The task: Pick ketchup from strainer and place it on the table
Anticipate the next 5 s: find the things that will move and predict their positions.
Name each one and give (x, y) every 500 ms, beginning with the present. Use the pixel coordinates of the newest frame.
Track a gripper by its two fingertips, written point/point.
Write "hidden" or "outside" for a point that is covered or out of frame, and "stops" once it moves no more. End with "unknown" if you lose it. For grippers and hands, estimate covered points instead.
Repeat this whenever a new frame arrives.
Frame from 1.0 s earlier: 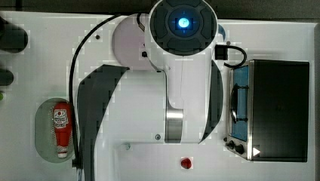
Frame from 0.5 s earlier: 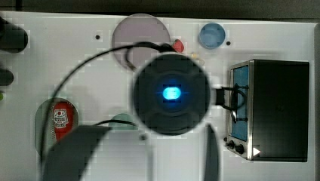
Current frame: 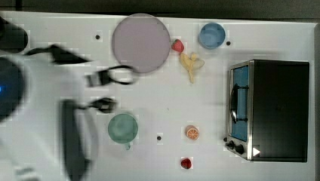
red ketchup bottle: hidden (63, 127) hidden hidden hidden hidden (56, 134) (52, 127) (94, 107) (148, 85) hidden
gripper: (102, 102)/(71, 88) (44, 127)/(14, 126) (46, 116)/(19, 117) (68, 112)/(45, 112) (70, 116)/(49, 114) (68, 117)/(53, 116) (57, 120)/(40, 116) (44, 110)/(24, 106) (97, 83)/(78, 78) (177, 75)/(161, 67) (195, 95)/(182, 86)

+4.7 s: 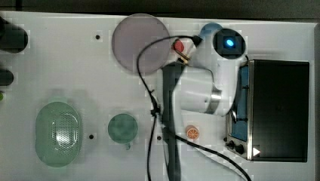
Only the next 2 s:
gripper: (195, 85)/(181, 75) (184, 102)/(172, 94) (172, 102)/(154, 93) (182, 98)/(162, 87) (201, 73)/(176, 52)

